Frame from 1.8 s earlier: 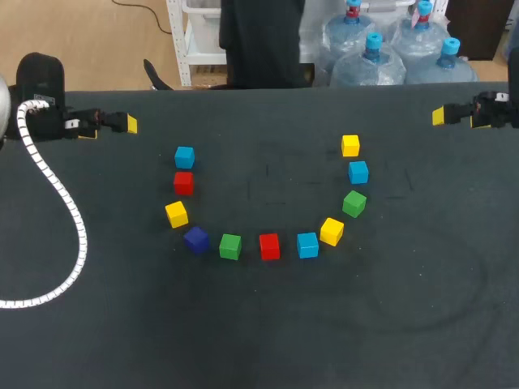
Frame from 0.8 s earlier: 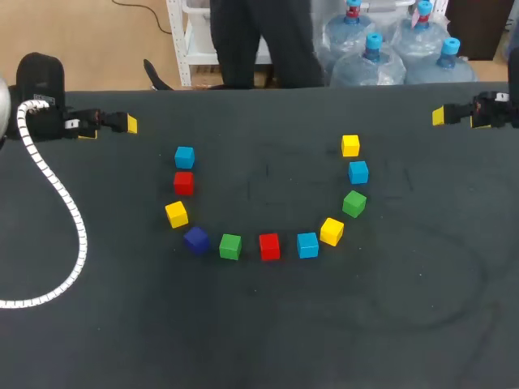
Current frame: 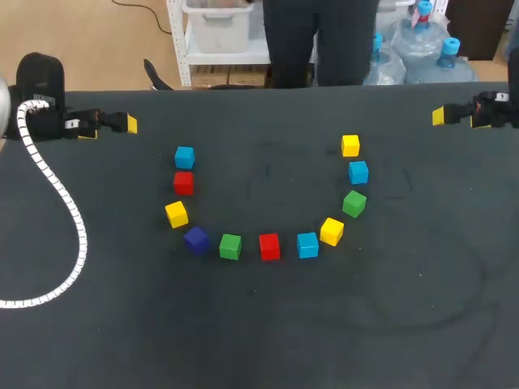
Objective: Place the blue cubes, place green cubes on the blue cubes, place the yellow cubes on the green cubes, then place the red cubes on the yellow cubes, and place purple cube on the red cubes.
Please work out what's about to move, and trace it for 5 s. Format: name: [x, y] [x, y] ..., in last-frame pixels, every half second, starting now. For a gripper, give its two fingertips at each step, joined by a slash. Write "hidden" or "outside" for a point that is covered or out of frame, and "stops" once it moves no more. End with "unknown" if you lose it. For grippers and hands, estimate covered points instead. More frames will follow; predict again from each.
robot's left gripper: [95, 133]/[132, 128] [95, 133]/[132, 128] [136, 122]/[170, 133] [164, 118]/[187, 136] [168, 103]/[186, 133] [184, 108]/[195, 139] [191, 112]/[194, 145] [182, 129]/[182, 158] [185, 121]/[182, 150] [182, 136]/[179, 164] [185, 136]/[181, 164]

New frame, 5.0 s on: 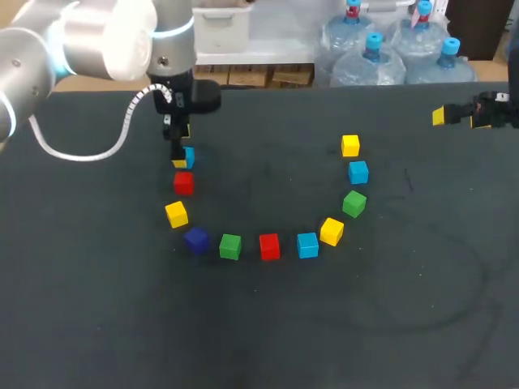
light blue cube: [185, 158] [185, 158] [186, 154] [214, 148] [236, 155] [254, 173] [268, 188] [268, 195] [267, 202] [266, 209] [265, 211]
robot's left gripper: [185, 136]/[181, 164] [180, 137]/[178, 164] [182, 149]/[180, 163] [200, 145]/[202, 154] [234, 160]/[240, 170] [241, 176]/[248, 187] [257, 190]/[264, 201] [255, 200]/[260, 212] [258, 204]/[262, 215] [256, 203]/[262, 219] [249, 181]/[259, 216]

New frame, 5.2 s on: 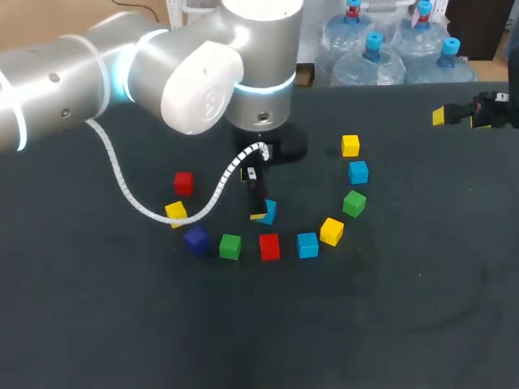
light blue cube: [265, 211] [265, 211] [266, 210] [266, 207] [265, 209] [265, 203] [265, 199] [263, 197] stops
robot's left gripper: [248, 180]/[256, 215] [256, 182]/[256, 218] [261, 185]/[258, 219] [260, 194]/[260, 207] [259, 201]/[260, 212] [254, 196]/[258, 207] [253, 192]/[258, 203] [251, 190]/[256, 201] [248, 193]/[254, 203] [243, 186]/[258, 212] [240, 163]/[251, 198]

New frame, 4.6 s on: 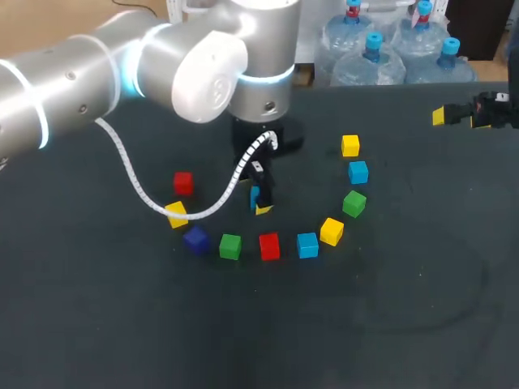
robot's left gripper: [243, 180]/[260, 211] [237, 160]/[246, 197] [209, 148]/[217, 185] [198, 139]/[206, 177] stops
robot's right gripper: [436, 121]/[472, 124] [436, 121]/[472, 124] [436, 121]/[472, 124] [436, 121]/[472, 124] [436, 121]/[472, 124] [399, 135]/[433, 126] [373, 165]/[395, 139] [384, 167]/[392, 138] [343, 193]/[335, 158] [322, 229]/[307, 197] [316, 231]/[306, 198]

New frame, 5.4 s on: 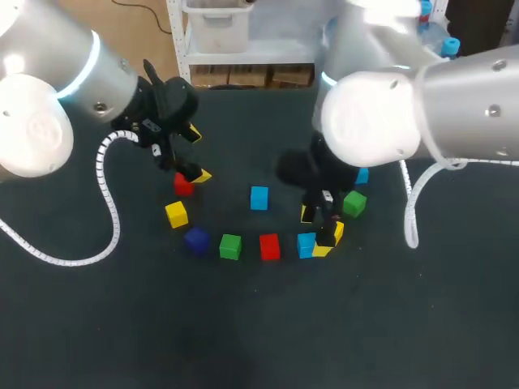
light blue cube: [307, 246] [307, 246] [307, 246] [307, 245] [306, 242] [302, 234] [294, 211] [291, 203] [285, 201] stops
robot's right gripper: [319, 254]/[308, 223] [315, 257]/[304, 225] [313, 259]/[303, 228] [313, 260]/[304, 232] [311, 253]/[307, 241] [306, 246]/[302, 235] [296, 221]/[294, 208] [295, 215]/[292, 204] [289, 213]/[286, 202] stops

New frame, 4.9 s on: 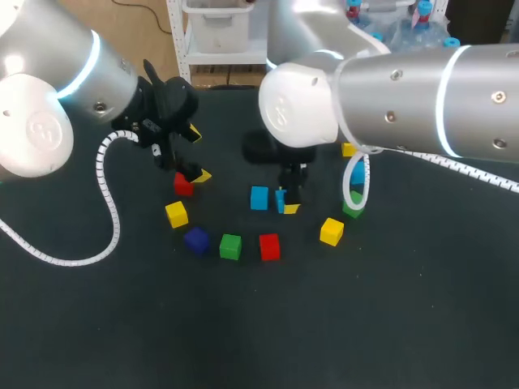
robot's right gripper: [290, 212]/[286, 201] [289, 212]/[286, 202] [289, 212]/[286, 201] [290, 212]/[286, 201] [289, 211]/[286, 200] [290, 214]/[284, 186] [332, 186]/[330, 155] [375, 177]/[372, 147] [362, 178]/[352, 150] [363, 180]/[352, 154] [362, 187]/[353, 168]

